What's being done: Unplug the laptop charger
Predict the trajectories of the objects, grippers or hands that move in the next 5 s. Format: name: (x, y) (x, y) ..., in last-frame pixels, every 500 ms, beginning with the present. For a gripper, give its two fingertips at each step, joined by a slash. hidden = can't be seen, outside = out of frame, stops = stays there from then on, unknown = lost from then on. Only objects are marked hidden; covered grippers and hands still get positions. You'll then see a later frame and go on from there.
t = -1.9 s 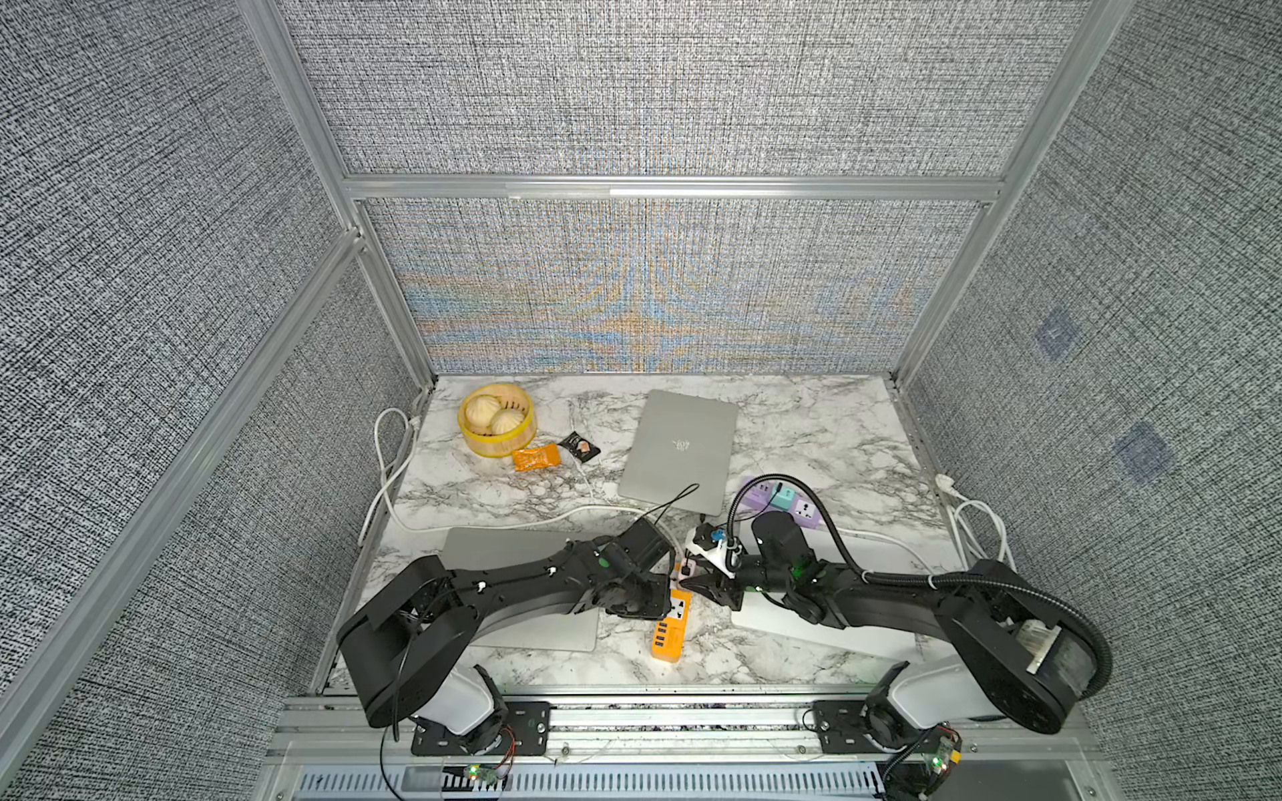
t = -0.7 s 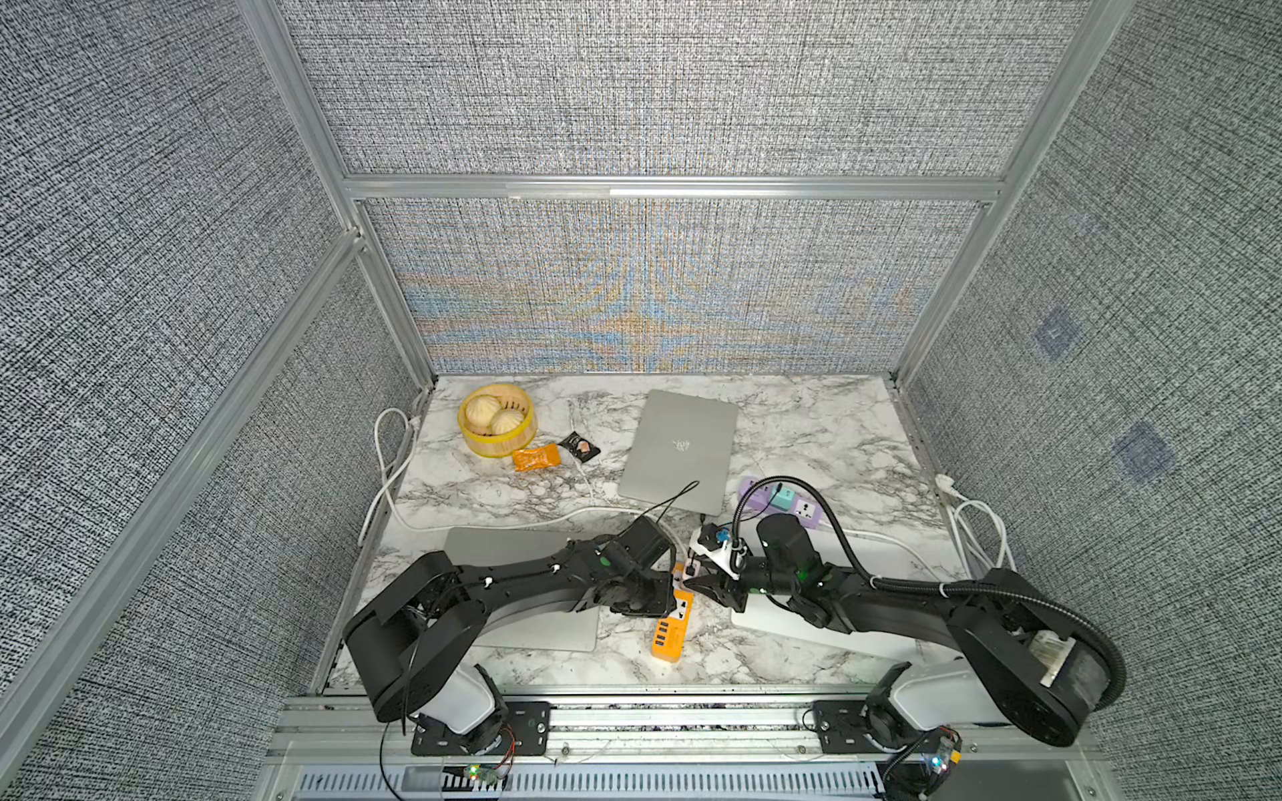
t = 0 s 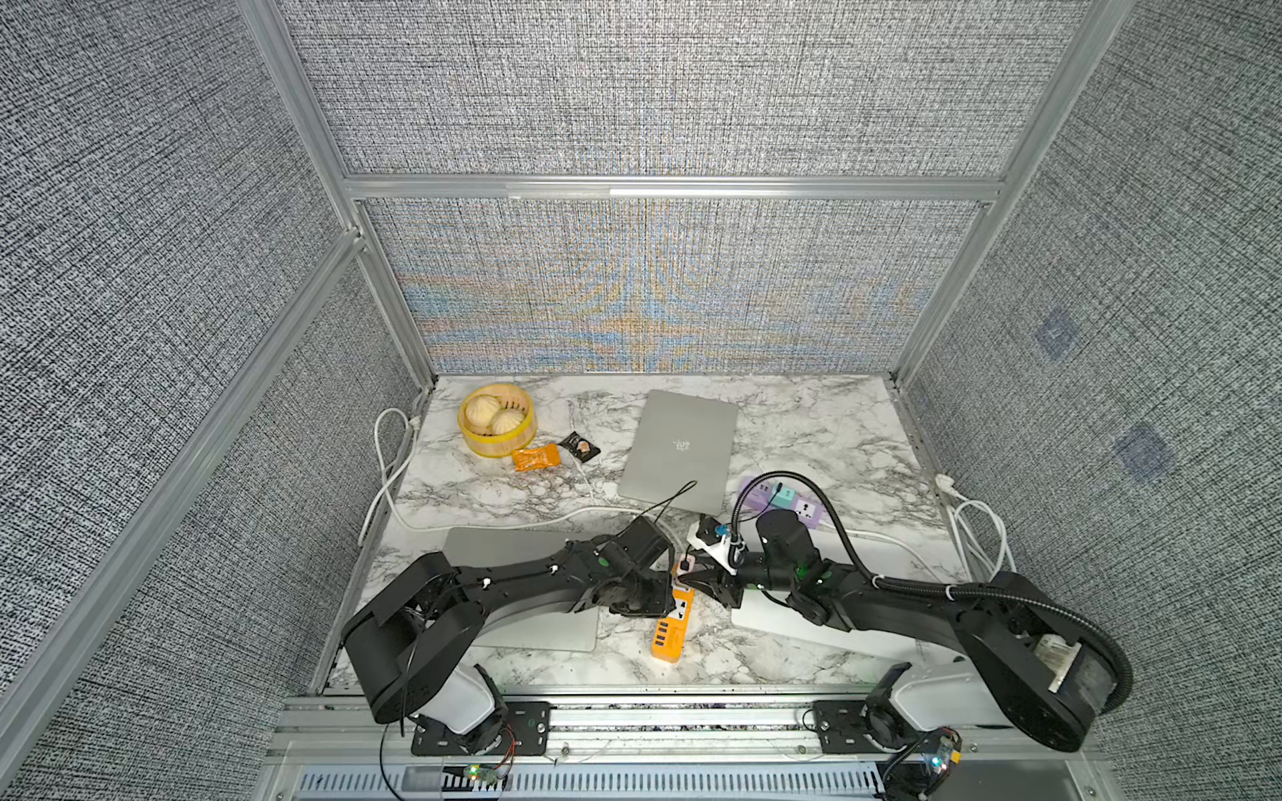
pink charger: (687, 573) (689, 553) (671, 536) (643, 522) (620, 520) stops
robot's left gripper: (659, 608)/(671, 608) (646, 583)/(658, 582) (604, 555)/(617, 553) (562, 552)/(576, 548) (542, 556)/(555, 549) (536, 556)/(549, 549) (536, 555)/(549, 548) (536, 555)/(549, 548) (540, 544)/(553, 538) (543, 543)/(556, 537) (546, 533)/(559, 527)
robot's right gripper: (679, 578)/(686, 558) (680, 560)/(687, 541) (667, 540)/(674, 521) (629, 521)/(638, 503) (604, 519)/(611, 501) (608, 528)/(613, 510) (609, 530)/(614, 512) (607, 530)/(613, 506) (605, 514)/(615, 486) (590, 526)/(599, 501) (606, 505)/(622, 479)

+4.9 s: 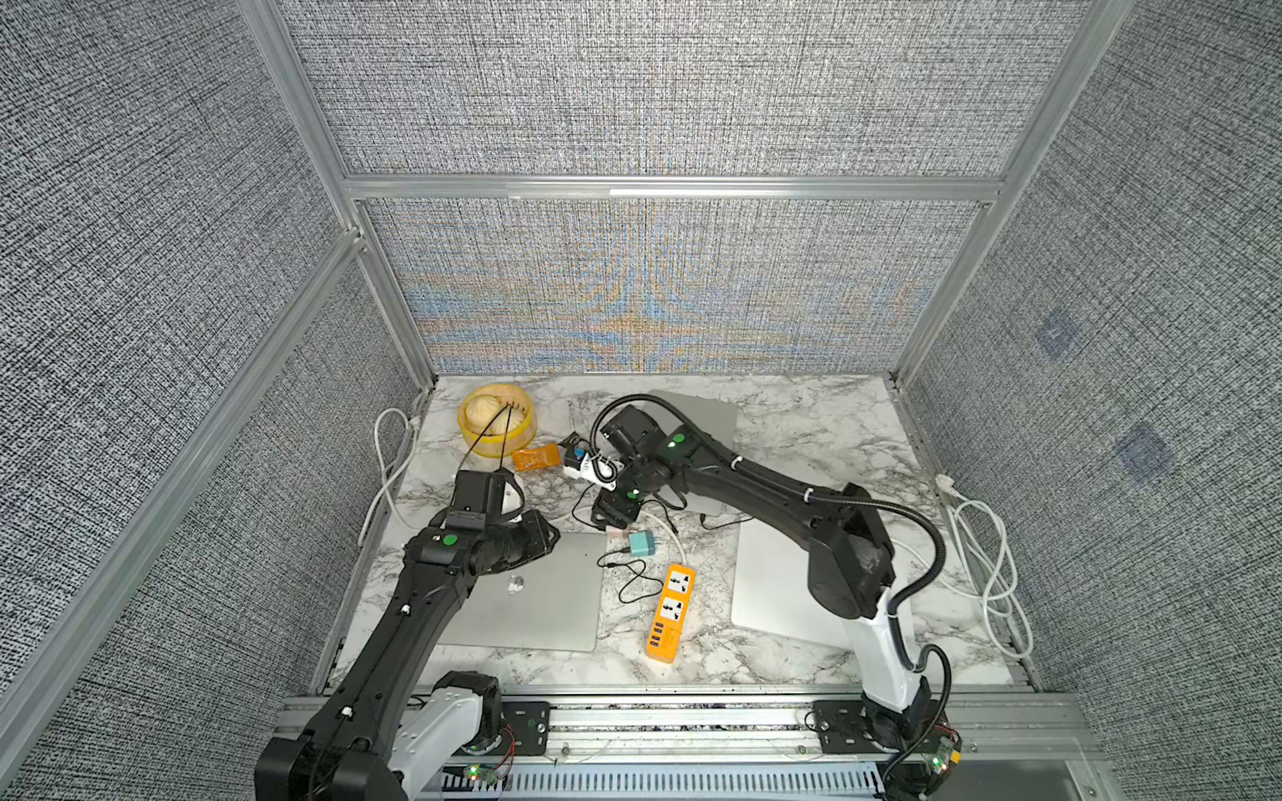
robot's left gripper: (545, 540)/(558, 534) (577, 492)/(591, 493) (639, 470)/(654, 476) (666, 465)/(678, 467) (668, 484)/(676, 483) (674, 492)/(681, 490) stops
robot's right gripper: (596, 519)/(608, 492) (674, 463)/(701, 459) (738, 472)/(768, 477) (727, 481)/(756, 487) (709, 497)/(733, 502) (697, 511)/(716, 515) (699, 517)/(711, 520) stops

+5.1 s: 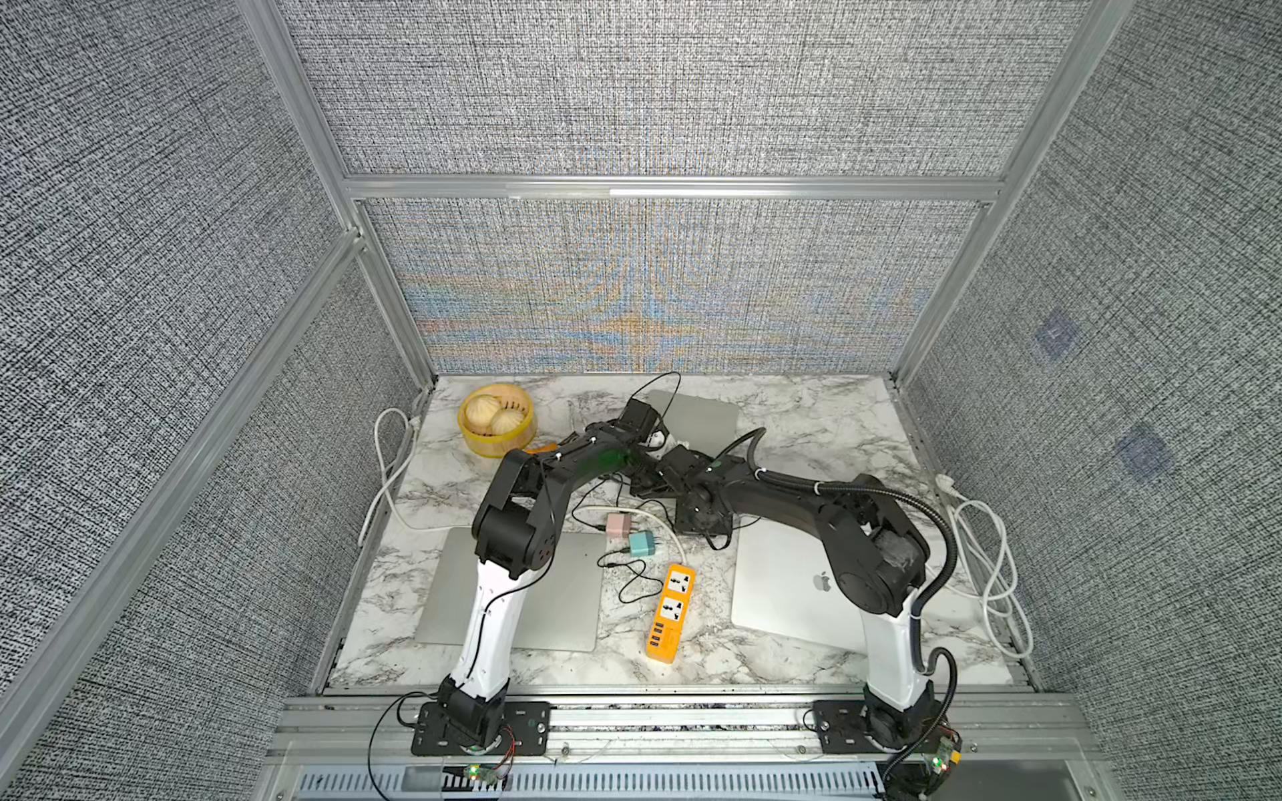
robot's left gripper: (680, 495)/(685, 494) (679, 495)/(685, 493) (679, 484)/(684, 483) (705, 471)/(710, 470) (728, 475)/(733, 474) (739, 481)/(744, 480) (748, 482)/(752, 481) (751, 485)/(756, 483) stops
robot's right gripper: (699, 528)/(702, 529) (690, 523)/(709, 525) (712, 480)/(740, 487) (780, 469)/(816, 486) (783, 480)/(818, 496) (775, 482)/(808, 497) (774, 488)/(801, 500) stops

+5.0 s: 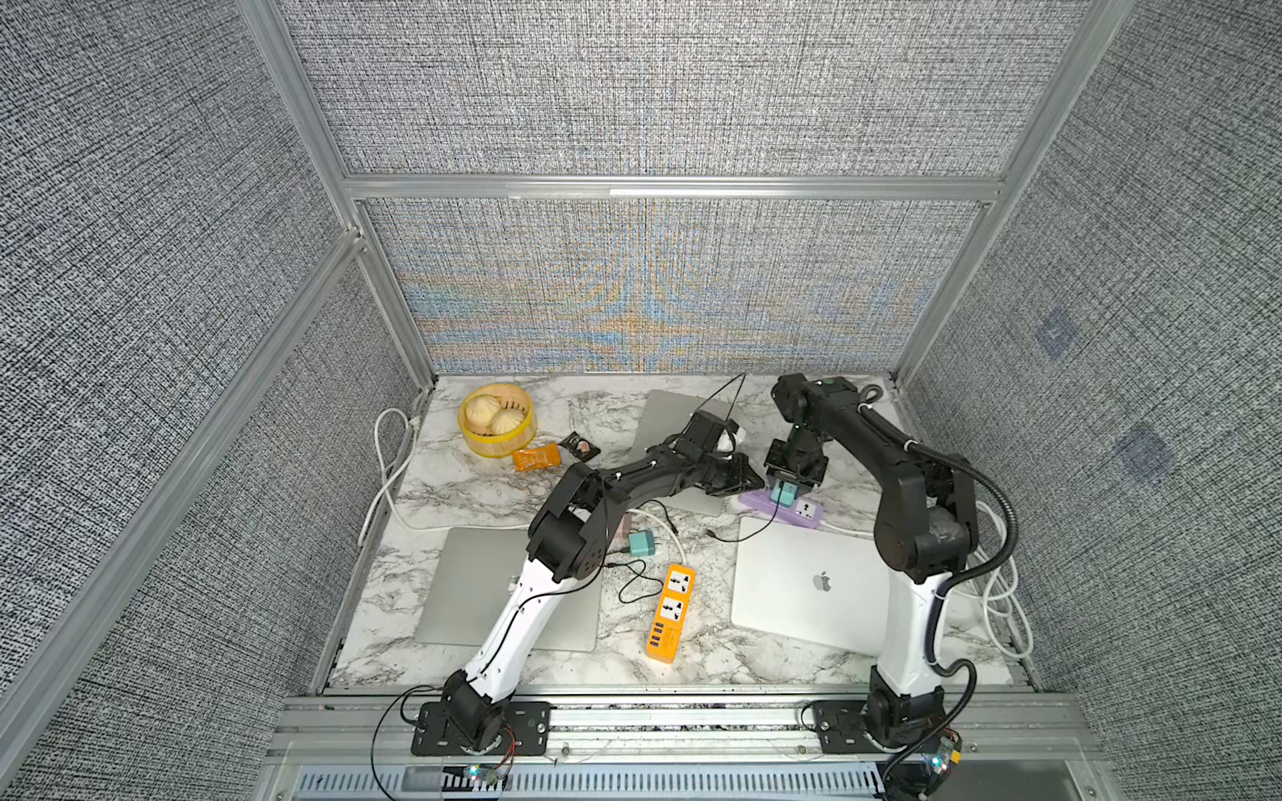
teal charger: (787, 493) (791, 476) (793, 458) hidden (783, 455) stops
black charging cable: (749, 523) (757, 513) (763, 503) stops
robot's left gripper: (759, 488)/(762, 487) (760, 485)/(763, 483) (741, 456)/(744, 455) (716, 462)/(720, 460) (711, 468)/(714, 466) (710, 467)/(714, 465) (708, 464)/(712, 462) (706, 466)/(710, 464) (696, 458)/(712, 452) (602, 438)/(648, 439) (511, 474)/(564, 478)
robot's right gripper: (775, 488)/(793, 495) (779, 471)/(797, 479) (790, 454)/(808, 459) (781, 440)/(798, 443) (778, 444)/(795, 446) (776, 448)/(806, 452) (764, 442)/(800, 449) (755, 447)/(790, 455) (762, 438)/(805, 447) (796, 479)/(846, 482) (822, 492)/(874, 494)

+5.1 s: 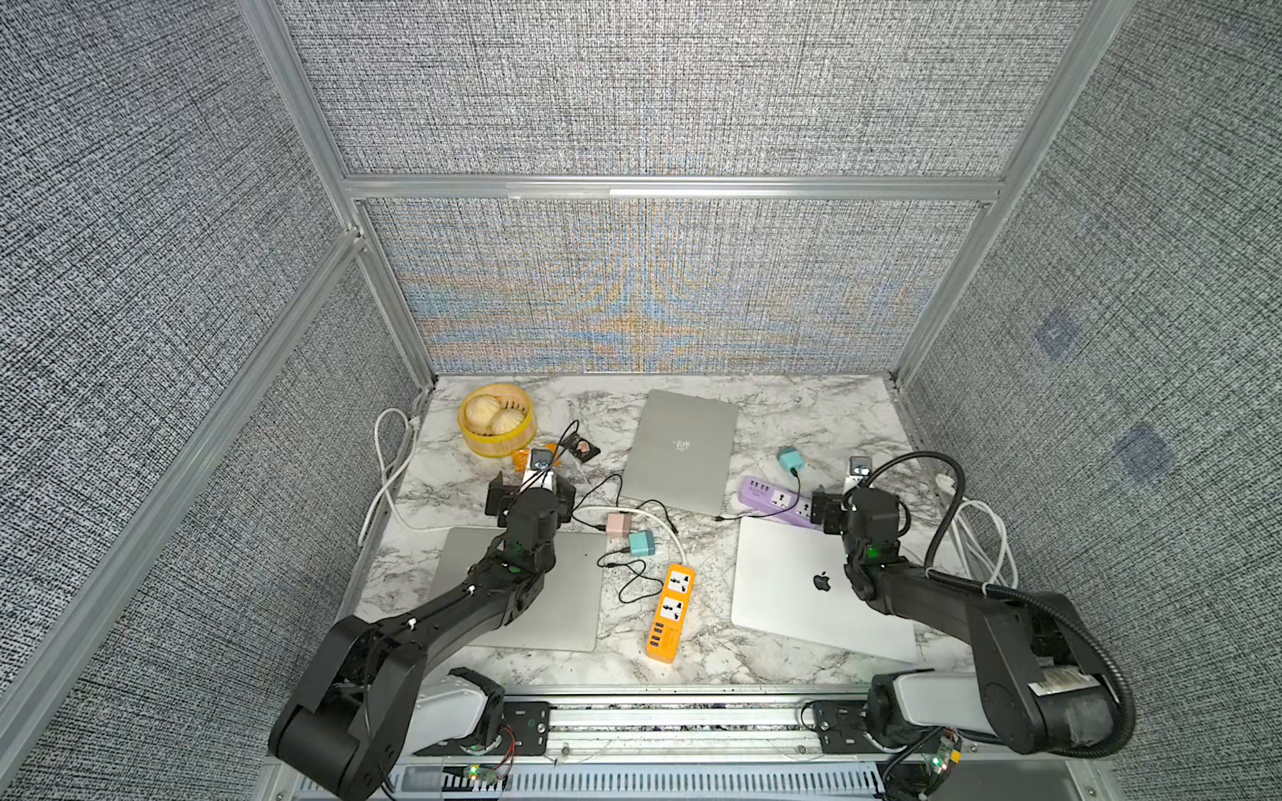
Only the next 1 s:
robot's left gripper: (502, 474)/(554, 477) (471, 496)/(522, 491) (478, 477)/(528, 474)

